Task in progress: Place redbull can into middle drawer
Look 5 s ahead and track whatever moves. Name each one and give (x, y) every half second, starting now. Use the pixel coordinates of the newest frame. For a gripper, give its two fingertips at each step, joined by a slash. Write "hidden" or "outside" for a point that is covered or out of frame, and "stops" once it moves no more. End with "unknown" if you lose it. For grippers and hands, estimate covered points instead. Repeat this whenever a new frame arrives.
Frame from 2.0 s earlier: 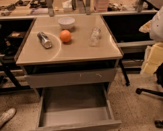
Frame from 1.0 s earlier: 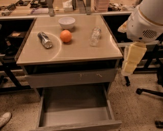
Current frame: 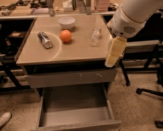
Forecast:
robot gripper with yellow fingers: (109, 66)/(107, 25) (102, 59)/(102, 20) (97, 58)/(98, 19) (83, 55)/(86, 18) (80, 54)/(82, 17) (74, 54)/(77, 19) (63, 50)/(68, 19) (58, 48)/(63, 18) (54, 45)/(59, 16) (50, 43)/(55, 15) (46, 40)/(51, 14)

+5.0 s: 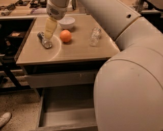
robot gripper with yellow fingers: (46, 40)/(51, 14) (40, 41)/(46, 16) (36, 42)/(43, 19) (34, 43)/(41, 21) (31, 45)/(39, 23) (33, 44)/(42, 25) (38, 43)/(48, 26) (38, 43)/(49, 27) (36, 44)/(46, 29) (34, 46)/(45, 32) (34, 47)/(45, 34)

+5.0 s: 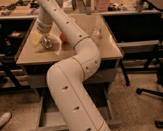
silver and blue Red Bull can: (45, 40) (44, 43) (44, 42) (43, 42) (41, 41) (41, 41) (40, 43) (40, 42) (39, 42) (42, 52) (42, 56)
robot gripper with yellow fingers: (34, 47)/(45, 34) (37, 46)/(42, 38) (38, 46)/(41, 40) (37, 46)/(40, 40) (35, 45)/(38, 39) (35, 45)/(37, 38) (34, 47)/(37, 40) (33, 46)/(37, 39) (31, 47)/(36, 39) (34, 56)/(39, 49) (34, 60)/(39, 52)

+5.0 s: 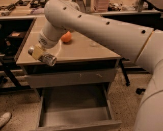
silver and blue Red Bull can: (42, 56) (43, 65) (43, 71) (46, 84) (49, 94) (53, 102) (55, 110) (57, 111) (59, 112) (63, 111) (64, 110)
robot gripper with yellow fingers: (34, 60)/(39, 52) (34, 69)/(39, 61) (34, 74)/(39, 67) (36, 87)/(42, 80) (40, 97)/(46, 90) (44, 105)/(50, 98) (48, 111)/(53, 105) (50, 111)/(55, 106) (53, 112)/(58, 107) (57, 111)/(62, 107) (58, 110)/(63, 107)

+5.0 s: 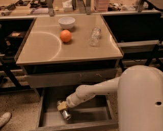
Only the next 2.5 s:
silver and blue Red Bull can: (64, 110) (64, 111) (64, 111) (64, 112) (65, 113) (65, 114)
robot gripper with yellow fingers: (58, 110)/(63, 107) (59, 111)/(64, 107) (59, 111)/(64, 108) (59, 111)/(64, 108) (59, 111)/(66, 111) (59, 111)/(68, 114)

